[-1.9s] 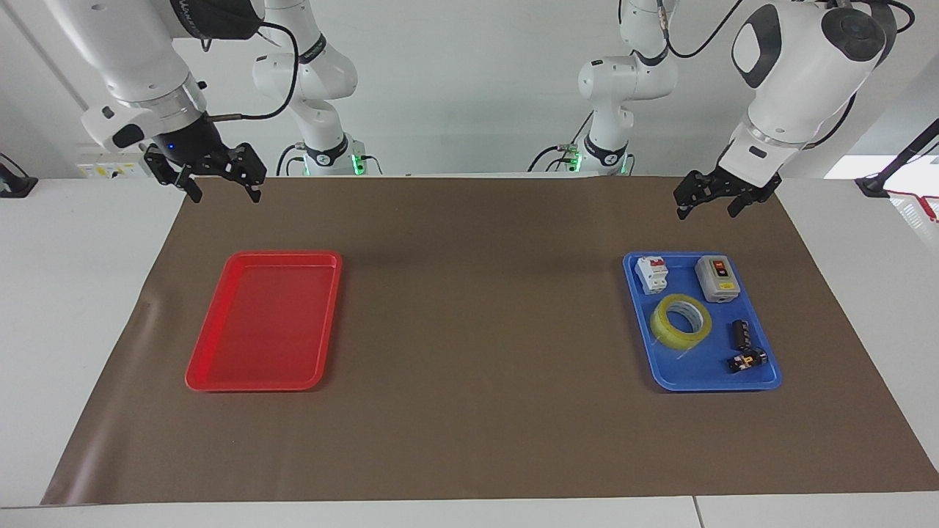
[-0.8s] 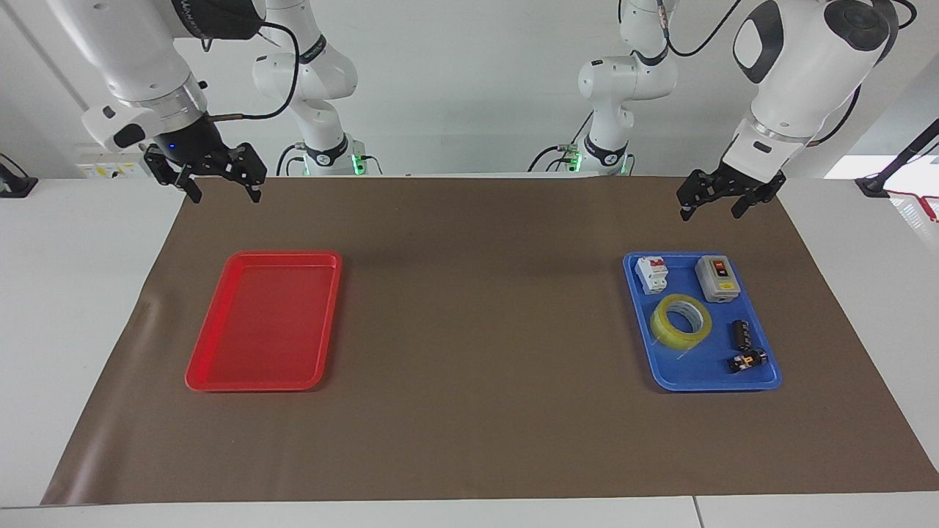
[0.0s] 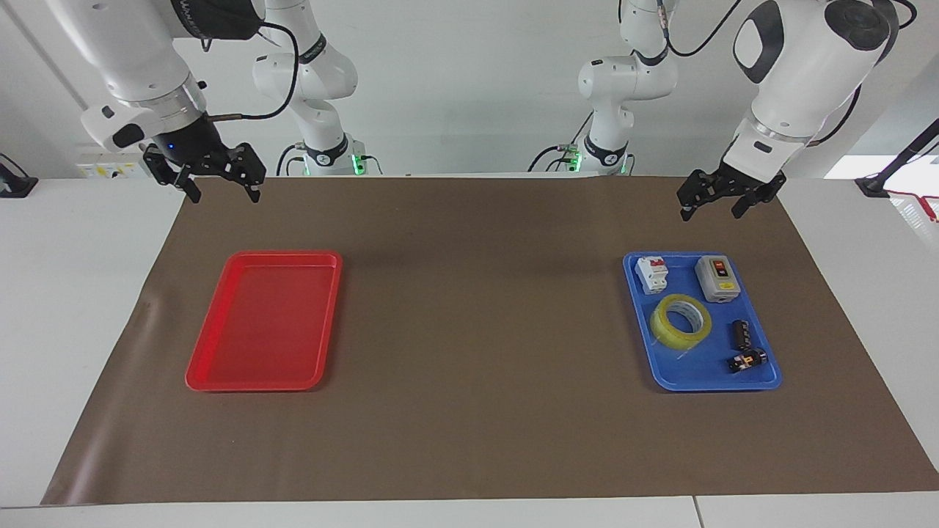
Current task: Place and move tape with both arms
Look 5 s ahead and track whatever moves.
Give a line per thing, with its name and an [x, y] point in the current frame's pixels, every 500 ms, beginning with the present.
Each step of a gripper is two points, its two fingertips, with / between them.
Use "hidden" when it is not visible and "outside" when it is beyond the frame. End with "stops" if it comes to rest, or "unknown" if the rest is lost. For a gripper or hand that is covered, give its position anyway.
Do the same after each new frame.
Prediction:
yellow tape roll: [681, 321] [681, 321] [681, 321] [681, 321] [681, 321] [681, 321] [681, 320] [657, 313] [493, 298] [481, 310] [477, 315]
robot's left gripper: [690, 215]/[738, 212] [716, 238]/[763, 232] [738, 305]/[778, 296] [733, 314]/[770, 304] [695, 316]/[729, 308] [690, 318]/[720, 310] [698, 316]/[706, 314] [669, 306]/[677, 302] [508, 290]/[515, 285] [489, 305]/[496, 301] [491, 312]/[517, 295]

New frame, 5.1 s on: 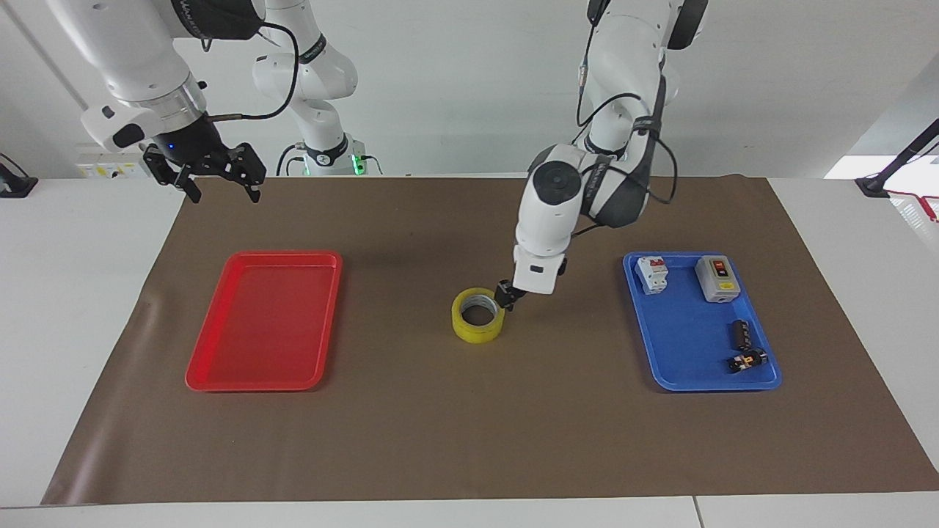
yellow tape roll: [477, 315] [477, 315] [477, 315] [477, 315] [477, 315] [473, 311] [440, 299] [305, 278] [271, 300] stops
robot's left gripper: [509, 308]/[541, 289] [637, 252]/[678, 239] [679, 226]/[724, 220] [674, 224]/[719, 218] [676, 221]/[721, 215] [679, 218]/[725, 212] stops
robot's right gripper: [198, 198]/[254, 198] [224, 203]/[278, 200] [370, 269]/[416, 260] [431, 308]/[471, 302] [435, 318]/[471, 314] [448, 321]/[459, 320] [417, 307]/[427, 306] [266, 291]/[278, 288] [249, 313]/[259, 310] [247, 318]/[257, 315] [224, 310]/[262, 303]

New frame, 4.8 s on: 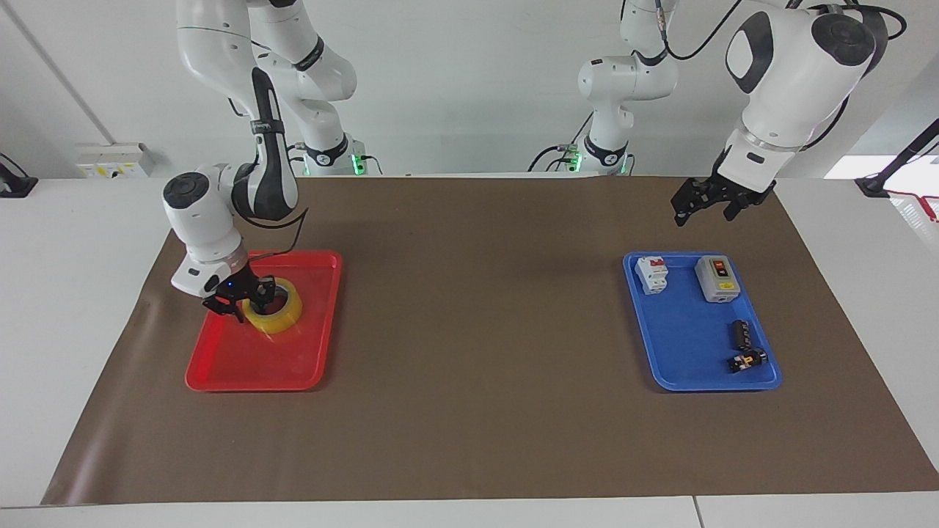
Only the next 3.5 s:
robot's right gripper: [242, 320]/[261, 315] [196, 259]/[247, 255] [170, 166]/[226, 172] [179, 179]/[232, 186] [182, 184]/[235, 191] stops

